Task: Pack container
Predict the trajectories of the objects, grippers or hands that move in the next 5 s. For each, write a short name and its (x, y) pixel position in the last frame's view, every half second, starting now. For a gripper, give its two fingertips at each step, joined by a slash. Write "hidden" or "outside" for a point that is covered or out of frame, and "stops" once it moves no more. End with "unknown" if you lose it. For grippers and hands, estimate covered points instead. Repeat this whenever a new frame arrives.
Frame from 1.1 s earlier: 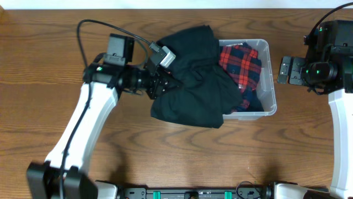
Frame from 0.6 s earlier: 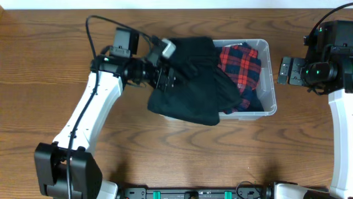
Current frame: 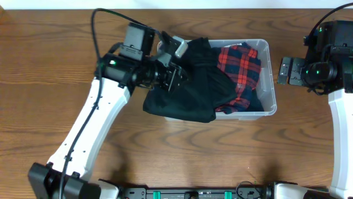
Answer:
left gripper: (189, 77)/(187, 81) (191, 85)/(188, 89) (191, 91)/(188, 95) (189, 93)/(185, 97) (187, 96)/(182, 100) (174, 72)/(170, 92) (147, 70)/(152, 95) (115, 95)/(133, 108) (84, 120)/(115, 122) (77, 130)/(111, 130) (77, 133)/(111, 133)
right gripper: (281, 69)/(309, 72) (281, 69)/(309, 72) (281, 69)/(309, 72) (281, 69)/(309, 72) (281, 69)/(309, 72) (279, 68)/(308, 71) (277, 77)/(306, 80) (274, 94)/(305, 96) (272, 110)/(305, 112) (270, 129)/(303, 131) (266, 125)/(302, 124)

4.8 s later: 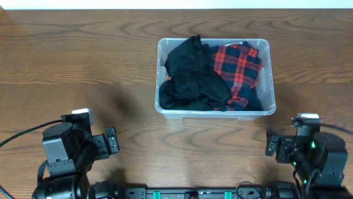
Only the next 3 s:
left gripper: (77, 133)/(111, 133) (77, 133)/(111, 133) (77, 133)/(111, 133) (78, 133)/(112, 132) (84, 126)/(118, 126) (91, 117)/(125, 117) (92, 113)/(125, 113)
right gripper: (269, 133)/(303, 134) (261, 114)/(299, 108) (256, 112)/(291, 107) stops

